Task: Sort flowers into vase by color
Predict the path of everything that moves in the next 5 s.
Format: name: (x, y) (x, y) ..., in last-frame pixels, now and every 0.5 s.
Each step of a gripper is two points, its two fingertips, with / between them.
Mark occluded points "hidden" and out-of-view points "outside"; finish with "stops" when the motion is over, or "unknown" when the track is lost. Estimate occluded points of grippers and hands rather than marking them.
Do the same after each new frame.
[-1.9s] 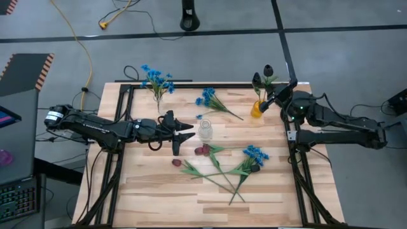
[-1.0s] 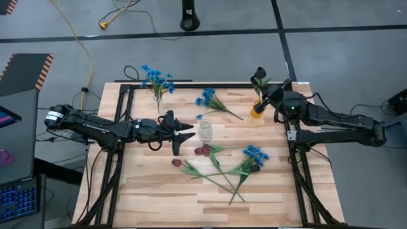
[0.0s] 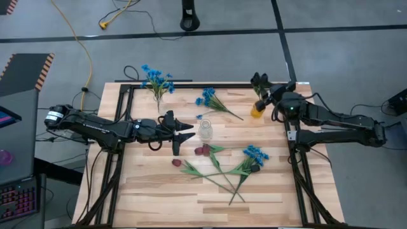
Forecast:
robot's right gripper: (260, 85)/(266, 82) (264, 89)/(271, 84) (266, 94)/(273, 88) (269, 98)/(276, 92) (261, 111)/(266, 105) (246, 120)/(250, 113) (234, 123)/(238, 115) (225, 115)/(229, 108) (223, 112)/(226, 106) (222, 111)/(225, 105) (222, 113)/(224, 108)

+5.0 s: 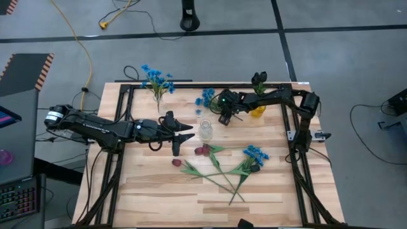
blue flower bunch: (214, 104) (214, 102) (213, 95) (212, 88) (207, 87) (196, 95) (187, 101) (182, 104) (177, 107) stops
robot's left gripper: (193, 128)/(195, 134) (193, 128)/(195, 134) (193, 127)/(195, 133) (194, 125)/(196, 131) (194, 120)/(196, 127) (192, 111)/(195, 122) (192, 108)/(195, 119) (192, 107)/(195, 118) (196, 109)/(199, 119) (195, 109)/(199, 118) (196, 111)/(198, 116)
robot's right gripper: (222, 113)/(224, 108) (224, 110)/(224, 110) (224, 100)/(224, 99) (226, 92)/(226, 91) (216, 99)/(217, 97) (207, 107)/(207, 106) (198, 111)/(198, 109) (193, 113)/(193, 112) (188, 118)/(188, 117) stops

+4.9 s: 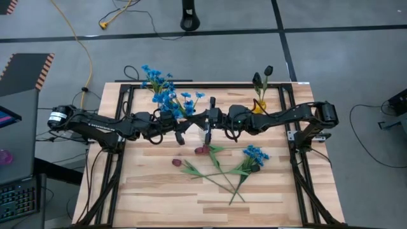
blue flower bunch: (177, 107) (177, 108) (167, 100) (136, 90) (120, 84) (124, 83) (130, 83) (137, 84) (140, 85) (145, 87) (146, 87)
robot's left gripper: (196, 111)/(198, 117) (196, 113)/(197, 114) (186, 107)/(187, 107) (152, 88)/(153, 89) (136, 84)/(137, 84) (139, 83)/(140, 83) (144, 82)/(145, 82) (150, 84)/(151, 84) (149, 85)/(154, 86) (148, 85)/(157, 88) (145, 86)/(154, 91)
robot's right gripper: (188, 119)/(188, 117) (188, 120)/(189, 116) (196, 119)/(198, 109) (211, 114)/(213, 106) (208, 117)/(210, 108) stops

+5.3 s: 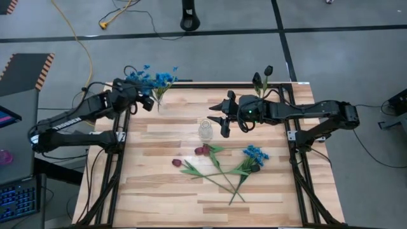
robot's left gripper: (140, 84)/(149, 90) (146, 96)/(154, 101) (139, 100)/(147, 106) (133, 105)/(140, 112) (130, 121)/(136, 128) (155, 133)/(158, 141) (168, 142)/(171, 151) (178, 149)/(181, 159) stops
robot's right gripper: (208, 117)/(209, 109) (208, 117)/(210, 109) (208, 118)/(210, 110) (208, 118)/(210, 110) (210, 120)/(212, 112) (214, 130)/(216, 122) (218, 150)/(220, 143) (216, 168)/(219, 162) (215, 169)/(219, 163) (218, 168)/(220, 164) (219, 171)/(222, 167)

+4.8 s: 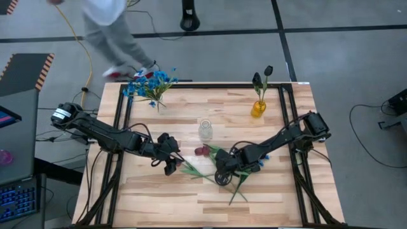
dark red tulip: (221, 170) (221, 170) (217, 160) (213, 150) (208, 139) (200, 124) (198, 116) (200, 113) (201, 112) (201, 114) (201, 115)
robot's left gripper: (180, 152)/(183, 161) (180, 152)/(183, 161) (181, 152)/(183, 161) (181, 151)/(183, 161) (184, 149)/(187, 159) (186, 148)/(189, 158) (185, 146)/(189, 155) stops
robot's right gripper: (219, 171)/(221, 167) (218, 171)/(221, 167) (219, 170)/(219, 169) (216, 167)/(216, 165) (205, 138)/(206, 137) (194, 122)/(194, 121) (189, 117)/(189, 115) (188, 117)/(189, 116) (198, 116)/(199, 115) stops

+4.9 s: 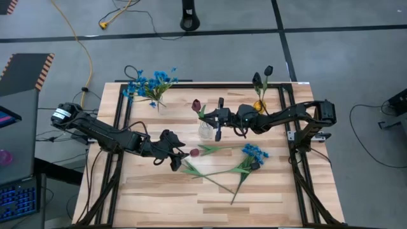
dark red tulip: (212, 149) (212, 149) (212, 149) (212, 149) (212, 149) (212, 149) (212, 149) (212, 150) (212, 150) (211, 145) (217, 133)
robot's right gripper: (199, 118)/(199, 116) (197, 128)/(198, 121) (201, 130)/(201, 122) (213, 136)/(213, 128) (219, 151)/(218, 143) (216, 157)/(215, 150) (213, 153)/(213, 146) (213, 153)/(213, 146) (214, 150)/(214, 149) (211, 147)/(211, 146) (211, 138)/(211, 137)

